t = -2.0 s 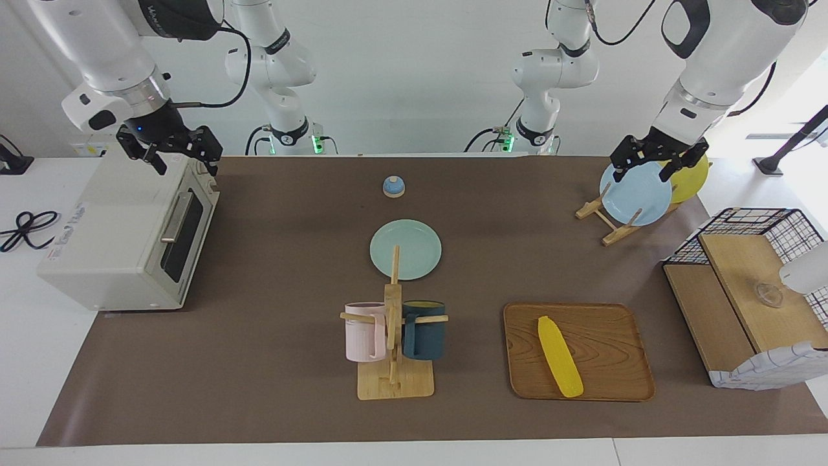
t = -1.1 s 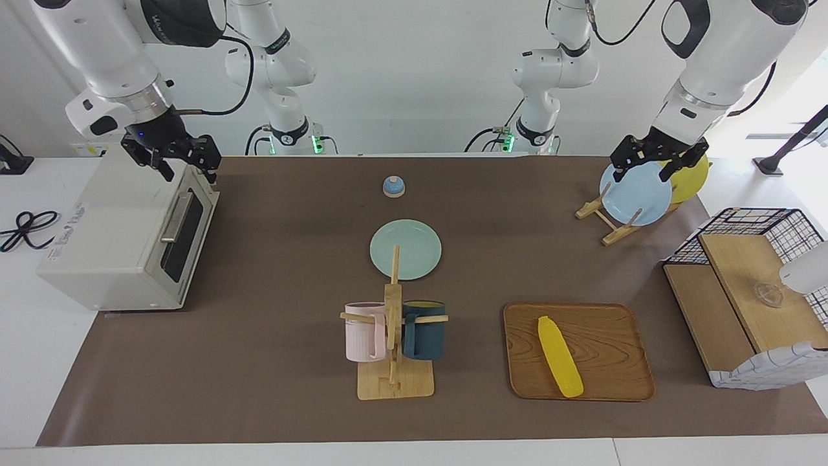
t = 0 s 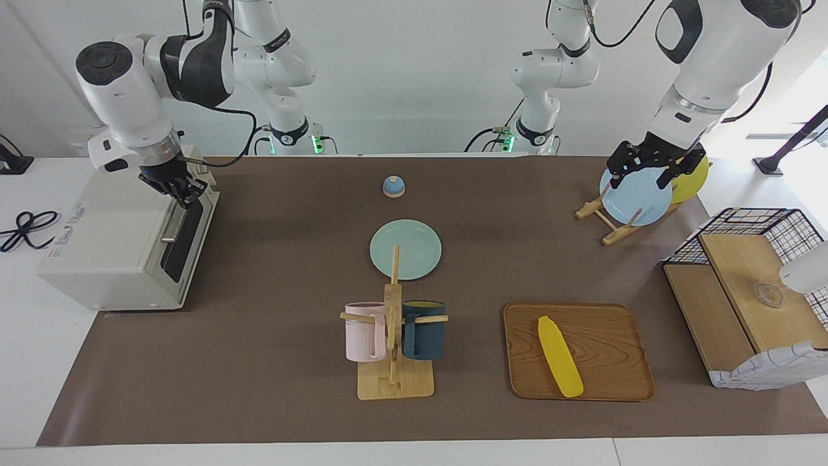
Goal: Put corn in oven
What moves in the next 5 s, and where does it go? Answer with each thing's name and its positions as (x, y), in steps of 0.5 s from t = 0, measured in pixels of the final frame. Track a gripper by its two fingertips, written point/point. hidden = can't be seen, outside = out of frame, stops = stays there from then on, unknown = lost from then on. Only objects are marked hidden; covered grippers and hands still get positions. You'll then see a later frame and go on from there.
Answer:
yellow corn cob: (559, 356) (559, 356) (559, 356) (559, 356) (559, 356) (559, 356) (559, 356) (559, 356) (560, 356) (562, 356) (560, 331)
oven door with glass window: (184, 238) (184, 238) (184, 238) (184, 238) (184, 238) (185, 238) (186, 238) (188, 238) (194, 239) (198, 239) (205, 242)
robot's left gripper: (614, 186)/(658, 185) (589, 214)/(631, 215) (560, 256)/(600, 256) (542, 300)/(581, 300) (546, 334)/(584, 331) (540, 343)/(577, 340) (540, 353)/(577, 351) (541, 360)/(579, 358) (547, 365)/(582, 362) (551, 367)/(574, 366) (552, 351)/(575, 348)
robot's right gripper: (187, 205)/(187, 206) (178, 209)/(179, 210) (176, 213)/(176, 214) (177, 214)/(177, 214) (179, 214)/(179, 214) (183, 215)/(184, 215) (189, 216)/(189, 216) (199, 218)/(199, 218) (211, 225)/(211, 225) (223, 231)/(223, 232) (233, 240)/(233, 241)

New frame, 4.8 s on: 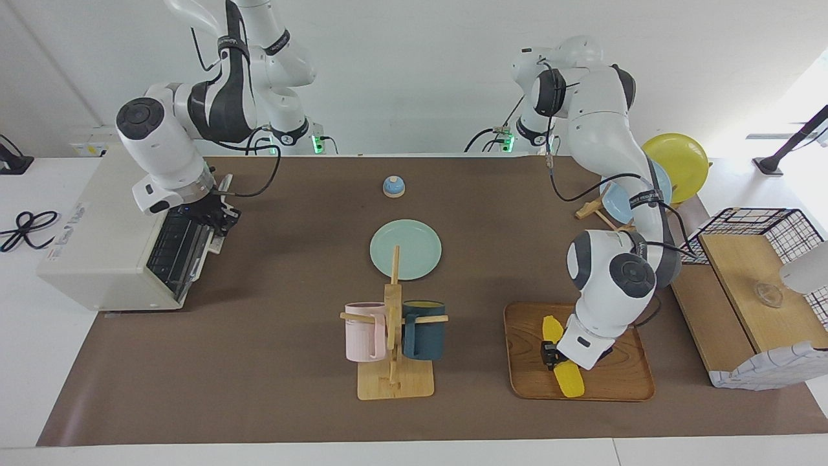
yellow corn cob: (563, 356) (553, 300) (493, 268) (439, 242) (418, 247) (409, 247) stops
oven door with glass window: (201, 241) (211, 244) (218, 249) (224, 254) stops
robot's left gripper: (551, 366)/(574, 365) (541, 307)/(564, 304) (465, 254)/(487, 251) (426, 248)/(447, 248) (405, 253)/(425, 255) (396, 253)/(417, 255) (394, 252)/(420, 254) (394, 248)/(428, 251) (419, 230)/(455, 232) (469, 227)/(506, 229) (537, 201)/(576, 203)
robot's right gripper: (226, 235)/(226, 235) (241, 247)/(241, 247) (253, 256)/(253, 257) (262, 267)/(262, 267) (263, 270)/(263, 270) (297, 271)/(297, 271) (290, 255)/(295, 256) (276, 247)/(301, 250) (270, 234)/(307, 237) (286, 231)/(321, 234) (302, 238)/(335, 240)

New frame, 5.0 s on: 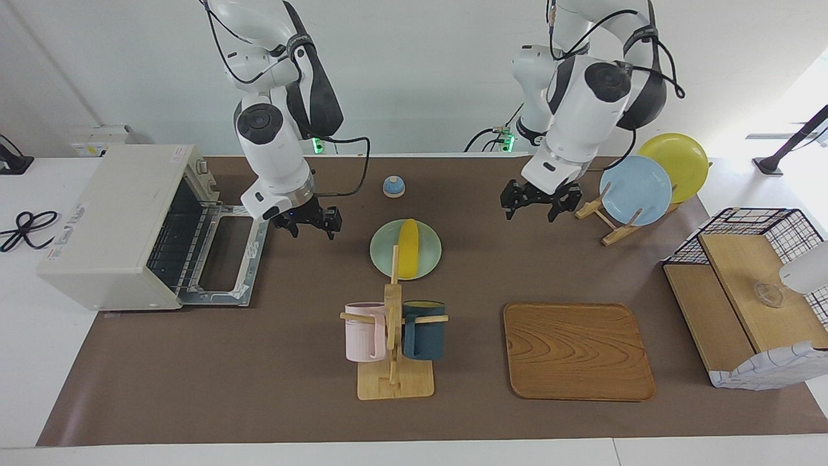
yellow corn cob: (408, 249) (408, 249) (408, 249) (408, 249) (408, 249) (404, 242) (391, 227) (384, 227) (363, 227) (323, 223) (282, 235)
light green plate: (405, 249) (405, 249) (405, 249) (405, 249) (405, 249) (404, 245) (397, 234) (390, 233) (370, 233) (330, 228) (286, 235)
robot's left gripper: (535, 202)/(575, 204) (582, 183)/(623, 184) (602, 181)/(644, 180) (611, 165)/(654, 164) (602, 174)/(645, 173) (606, 175)/(649, 174) stops
robot's right gripper: (302, 238)/(335, 240) (360, 216)/(390, 219) (421, 216)/(449, 222) (432, 240)/(451, 244) (431, 241)/(447, 244) (428, 240)/(439, 242) (432, 239)/(433, 239) (422, 233)/(423, 233) (407, 232)/(408, 232) (369, 230)/(370, 230) (326, 233)/(327, 233)

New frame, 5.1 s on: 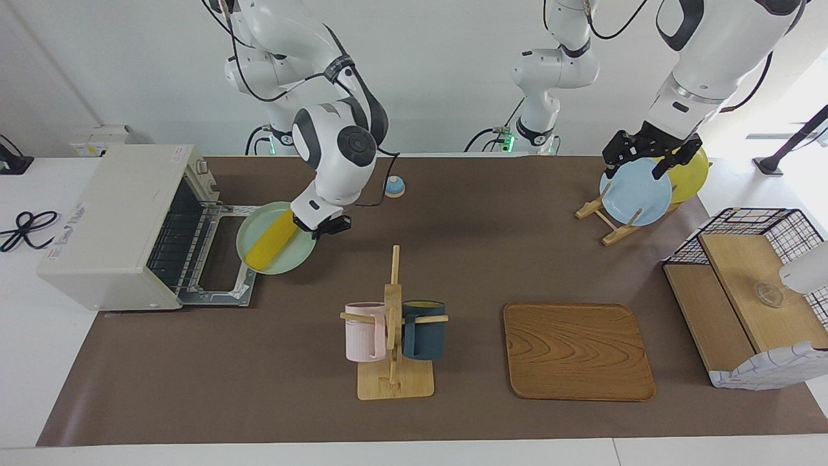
yellow corn cob: (272, 239) (246, 249) (221, 246) (200, 247) (184, 249) (175, 248) (175, 248) (179, 248) stops
light green plate: (276, 238) (249, 245) (224, 241) (205, 241) (191, 243) stops
robot's right gripper: (314, 237)/(315, 237) (285, 245)/(286, 245) (261, 238)/(262, 238) (239, 239)/(240, 239) (231, 237)/(232, 237) (213, 237)/(214, 236) (204, 236)/(222, 236) (211, 238)/(228, 237) (215, 236)/(231, 236) (198, 207)/(233, 206) (176, 173)/(225, 173)

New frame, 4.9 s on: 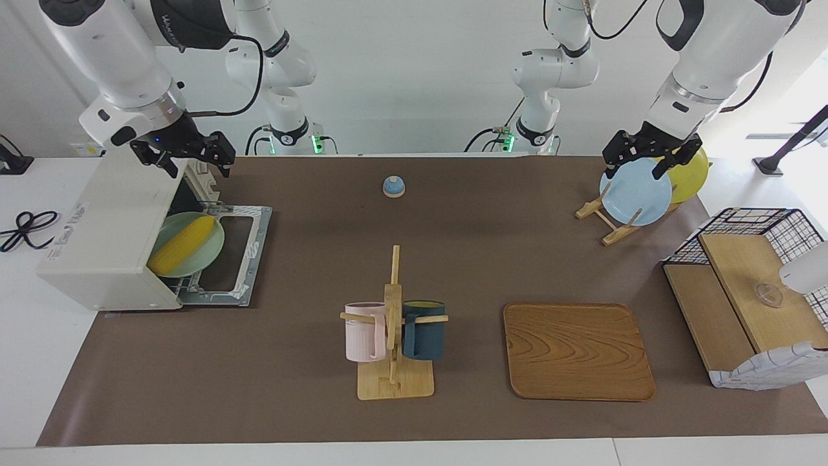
yellow corn cob: (182, 245) (182, 245) (182, 245) (182, 245) (182, 245) (182, 245) (182, 245) (182, 245) (182, 244) (177, 242) (165, 237)
light green plate: (185, 245) (185, 245) (185, 245) (185, 245) (185, 245) (185, 245) (185, 245) (185, 245) (185, 244) (179, 242) (163, 240)
oven door with glass window: (225, 255) (225, 255) (225, 255) (225, 255) (225, 255) (225, 255) (225, 255) (225, 255) (225, 254) (220, 250) (202, 242)
robot's right gripper: (177, 174)/(225, 174) (180, 165)/(229, 165) (178, 155)/(228, 154) (179, 161)/(228, 161) (228, 194)/(272, 192) (287, 226)/(293, 226) (283, 235)/(284, 235) (278, 230)/(278, 231) (270, 230)/(270, 230) (262, 226)/(263, 226) (226, 216)/(226, 216)

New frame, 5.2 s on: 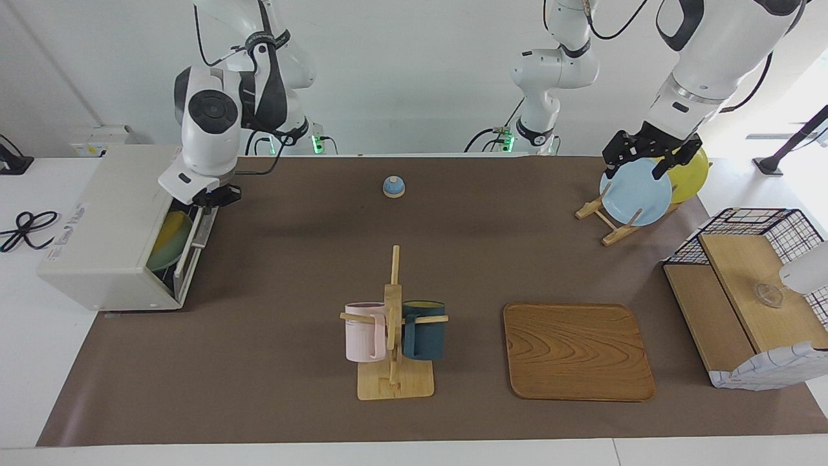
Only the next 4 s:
robot's right gripper: (206, 210)/(207, 210) (180, 197)/(180, 197) (213, 204)/(214, 204) (207, 204)/(207, 204) (193, 201)/(193, 201) (188, 198)/(188, 198) (174, 176)/(199, 174) (177, 154)/(225, 152) (184, 148)/(232, 146)

